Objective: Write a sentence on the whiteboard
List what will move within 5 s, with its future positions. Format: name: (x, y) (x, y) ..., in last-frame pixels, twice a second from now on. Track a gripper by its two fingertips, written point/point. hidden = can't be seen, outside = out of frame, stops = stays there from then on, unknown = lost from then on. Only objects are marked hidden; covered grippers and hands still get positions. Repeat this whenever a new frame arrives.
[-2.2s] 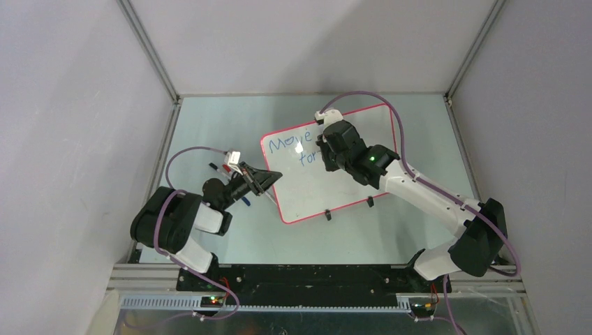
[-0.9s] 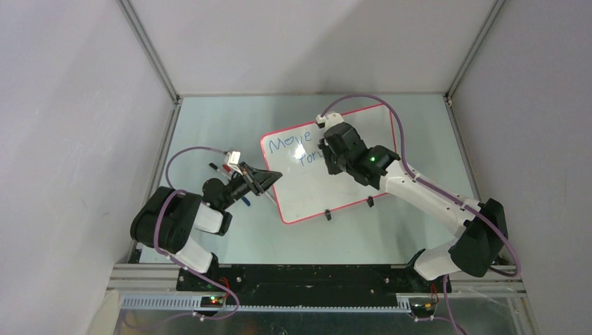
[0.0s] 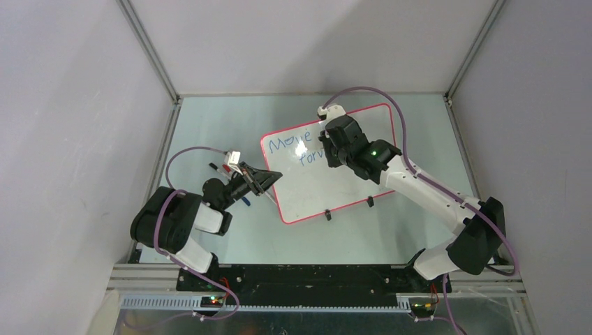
blue whiteboard marker: (324, 142) (324, 143) (326, 145) (327, 143) (329, 139) (335, 141) stops

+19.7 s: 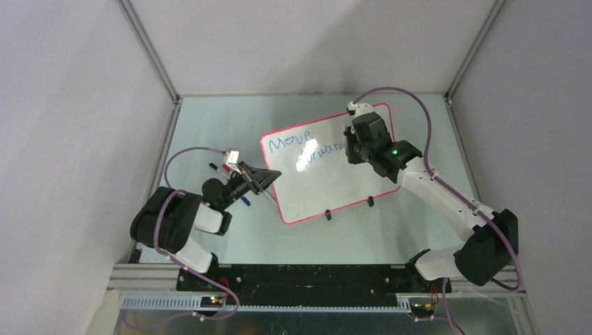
blue whiteboard marker: (349, 136) (348, 130) (348, 127) (349, 130) (350, 134) (355, 141) (347, 148) (344, 152) (336, 161) (329, 169) (331, 171)
robot's right gripper: (349, 151)/(351, 151) (348, 146)/(351, 146) (348, 142)/(350, 142) (349, 146)/(351, 145) (351, 152)/(354, 151) (351, 149)/(353, 149) (341, 154)/(343, 153) (338, 157)/(340, 156) (329, 163)/(331, 162) (325, 175)/(327, 174) (330, 177)/(332, 177)

